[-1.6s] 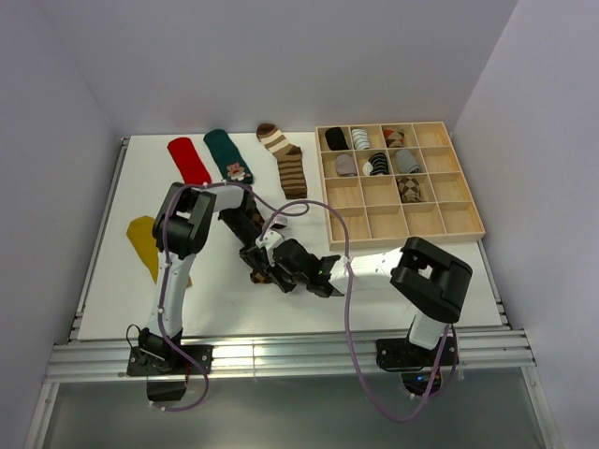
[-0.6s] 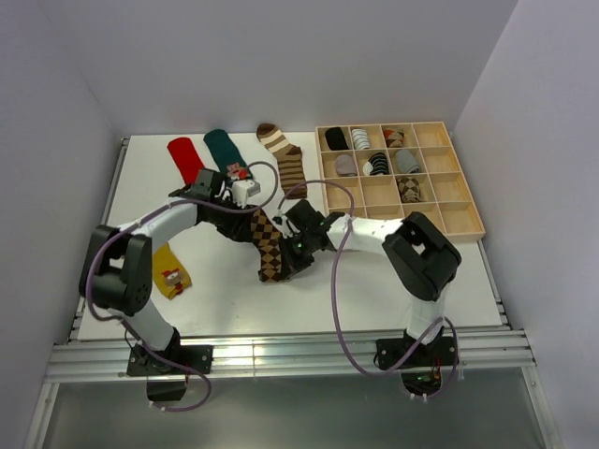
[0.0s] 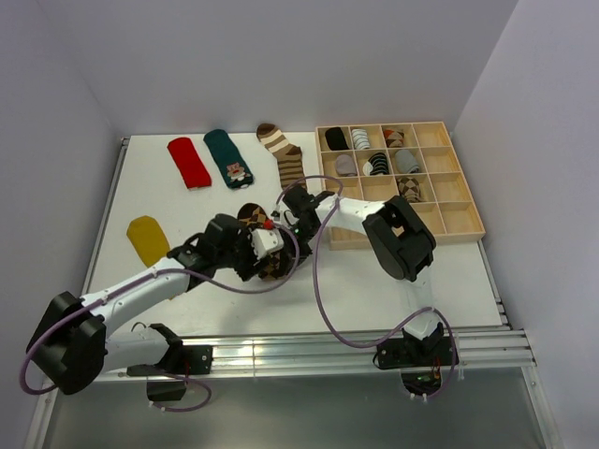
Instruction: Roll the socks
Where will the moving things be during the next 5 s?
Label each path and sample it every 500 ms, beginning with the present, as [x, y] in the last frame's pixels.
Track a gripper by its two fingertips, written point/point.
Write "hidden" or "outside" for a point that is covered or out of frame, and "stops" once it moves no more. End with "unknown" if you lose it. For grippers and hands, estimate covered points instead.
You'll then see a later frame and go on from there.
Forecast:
brown argyle sock: [266, 241] [266, 240] [266, 239] [265, 241] [263, 246] [262, 251] [261, 253] [260, 253] [261, 250] [261, 246] [262, 245]
robot's left gripper: [257, 247]/[265, 266] [267, 265]/[269, 286] [273, 270]/[273, 273] [272, 268]/[272, 268] [267, 275]/[267, 275] [261, 281]/[261, 281] [259, 283]/[259, 283] [257, 282]/[258, 283] [257, 259]/[259, 261] [236, 232]/[243, 240] [254, 252]/[261, 274]
robot's right gripper: [282, 274]/[282, 274] [281, 274]/[281, 274] [282, 272]/[282, 272] [286, 251]/[299, 250] [308, 240]/[321, 239] [272, 281]/[282, 270] [256, 288]/[266, 275] [261, 281]/[261, 281] [263, 274]/[263, 274] [269, 269]/[269, 269] [270, 270]/[271, 270]

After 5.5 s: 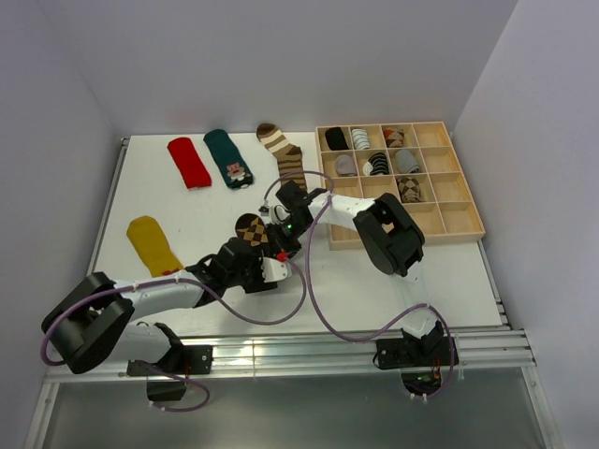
brown argyle sock: [262, 244] [263, 243] [263, 246] [262, 252] [258, 259] [254, 265] [254, 266] [255, 264] [257, 262] [260, 258] [259, 257]
robot's left gripper: [263, 255]/[267, 277] [271, 267]/[271, 267] [264, 267]/[264, 267] [263, 272]/[263, 272] [255, 286]/[255, 286] [254, 287]/[254, 287] [252, 285]/[253, 286] [258, 260]/[258, 261] [255, 247]/[256, 248] [261, 243]/[263, 244] [257, 217]/[264, 223]
robot's right gripper: [271, 269]/[271, 269] [273, 265]/[280, 264] [293, 240]/[306, 239] [286, 259]/[299, 249] [261, 283]/[271, 268] [258, 295]/[266, 280] [260, 289]/[260, 289] [261, 286]/[262, 285] [262, 286]/[263, 285] [265, 282]/[266, 281] [265, 282]/[266, 281]

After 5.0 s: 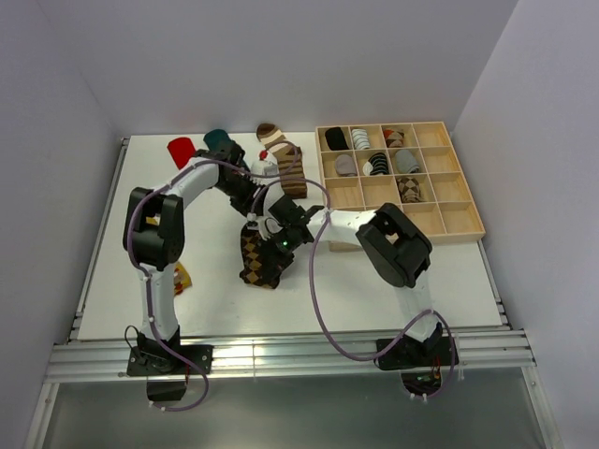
brown argyle sock: [259, 257] [257, 256] [257, 256] [257, 256] [257, 256] [258, 256] [257, 253] [255, 254] [251, 264] [246, 272] [246, 274]
robot's left gripper: [257, 217]/[264, 223] [224, 190]/[233, 200] [247, 262]/[251, 280] [259, 257]/[263, 273] [259, 263]/[261, 280] [259, 266]/[261, 278] [257, 266]/[257, 266] [256, 260]/[256, 260] [251, 281]/[251, 281] [249, 286]/[249, 286] [248, 286]/[248, 286]
robot's right gripper: [265, 282]/[266, 281] [265, 281]/[266, 280] [266, 279]/[267, 279] [266, 280]/[267, 279] [266, 280]/[267, 279] [266, 280]/[267, 280] [274, 278]/[282, 276] [295, 255]/[305, 250] [255, 277]/[264, 263] [248, 294]/[256, 278] [251, 291]/[252, 289]

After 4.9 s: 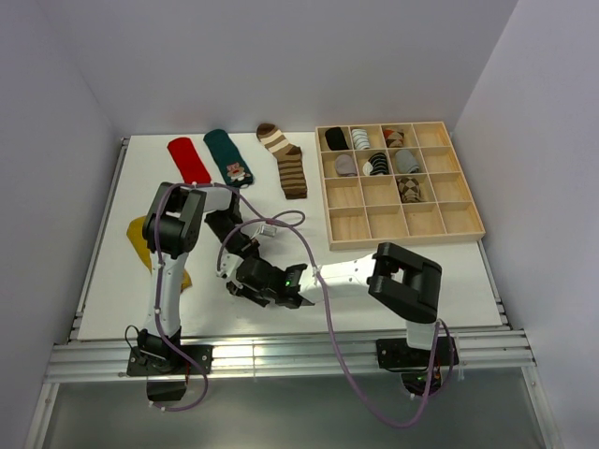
brown argyle sock: [246, 274] [246, 272] [248, 268] [254, 265] [257, 263] [256, 262] [256, 261] [256, 261] [256, 261] [257, 261] [261, 260]
robot's left gripper: [248, 287]/[249, 287] [253, 263]/[253, 265] [245, 246]/[246, 247] [262, 244]/[264, 245] [269, 226]/[274, 231] [258, 183]/[267, 189] [225, 193]/[234, 208] [245, 249]/[248, 269] [253, 256]/[256, 277] [258, 267]/[258, 275] [263, 265]/[263, 268]
robot's right gripper: [251, 292]/[253, 288] [252, 286]/[253, 284] [255, 284]/[256, 282] [262, 282]/[263, 280] [259, 278]/[261, 276] [258, 277]/[259, 276] [259, 276]/[260, 275] [259, 274]/[261, 274] [260, 275]/[262, 274] [262, 275]/[264, 274] [276, 272]/[285, 269]

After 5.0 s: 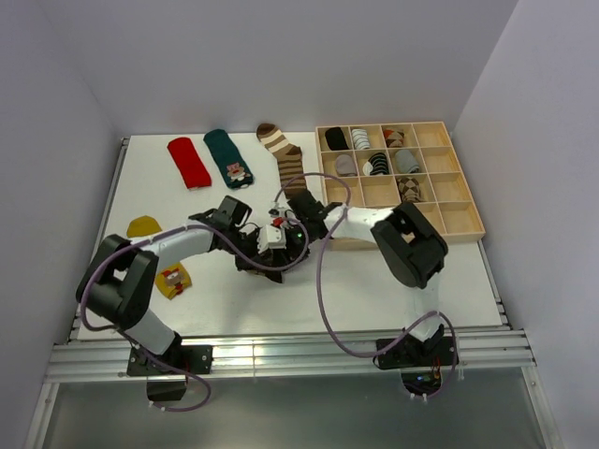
brown argyle sock: [261, 260] [260, 254] [253, 265] [252, 267] [251, 268] [252, 265] stops
robot's left gripper: [263, 266]/[263, 268] [261, 263]/[261, 265] [258, 272]/[258, 273] [256, 276]/[256, 277] [256, 277]/[255, 277] [256, 269]/[256, 272] [252, 256]/[252, 259] [248, 242]/[249, 245] [250, 239]/[252, 242] [231, 185]/[239, 191] [212, 195]/[224, 209]
robot's right gripper: [274, 272]/[282, 269] [297, 263]/[309, 257] [264, 277]/[277, 262] [253, 282]/[265, 265] [258, 282]/[262, 276] [259, 278]/[262, 275] [261, 277]/[263, 274] [263, 278]/[265, 274] [262, 275]/[264, 271] stops

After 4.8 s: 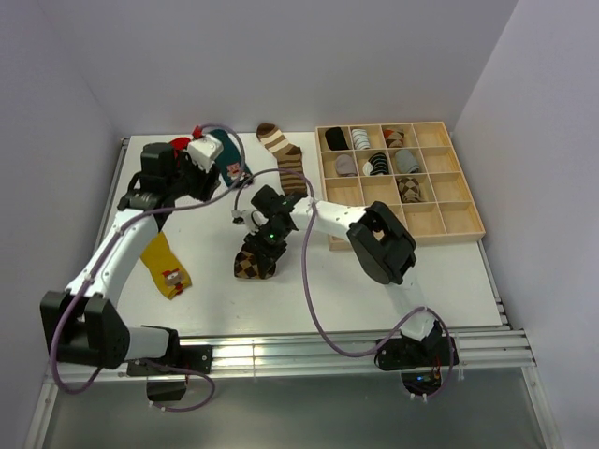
brown argyle sock: [254, 264] [253, 264] [254, 264] [255, 263] [262, 259] [261, 254] [261, 254] [259, 256] stops
robot's left gripper: [206, 173]/[220, 183] [234, 243]/[240, 266] [250, 253]/[254, 278] [254, 262]/[256, 273] [261, 261]/[261, 262] [261, 257]/[262, 258] [264, 255]/[264, 256] [264, 263]/[264, 263] [262, 266]/[262, 266] stops
robot's right gripper: [262, 273]/[264, 271] [260, 272]/[262, 271] [260, 272]/[262, 271] [261, 272]/[264, 270] [272, 262]/[283, 257] [295, 239]/[310, 234] [284, 259]/[299, 246] [260, 269]/[272, 252] [258, 273]/[268, 254] stops

